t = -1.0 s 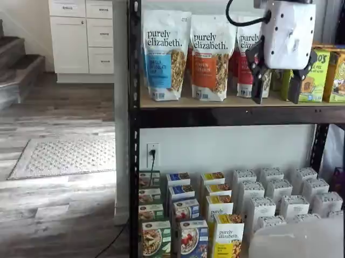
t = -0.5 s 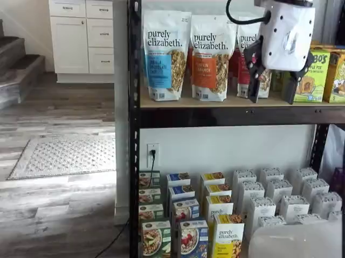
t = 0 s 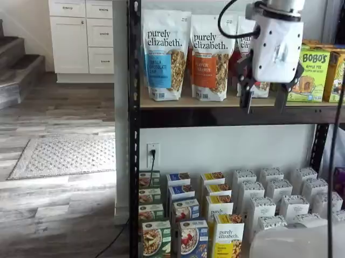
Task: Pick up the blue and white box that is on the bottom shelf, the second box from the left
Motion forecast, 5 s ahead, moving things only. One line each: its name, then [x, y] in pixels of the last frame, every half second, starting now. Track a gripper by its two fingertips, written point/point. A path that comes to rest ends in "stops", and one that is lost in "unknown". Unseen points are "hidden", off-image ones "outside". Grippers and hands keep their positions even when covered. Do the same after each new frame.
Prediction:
white robot gripper with black fingers: [246, 113]/[280, 112] [234, 135]/[268, 134] [228, 153]/[260, 152] [223, 167]/[253, 166] [217, 176]/[246, 175] [209, 186]/[238, 184] [206, 194]/[235, 192] [201, 201]/[229, 199] [195, 206]/[222, 205] [189, 212]/[215, 210] [186, 215]/[211, 214]

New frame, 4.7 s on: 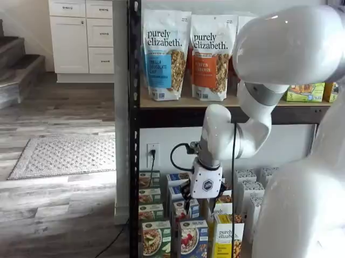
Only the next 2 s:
white robot gripper with black fingers: [187, 214]/[212, 212] [185, 216]/[210, 214] [185, 219]/[210, 217] [187, 222]/[210, 221] [187, 225]/[210, 223]

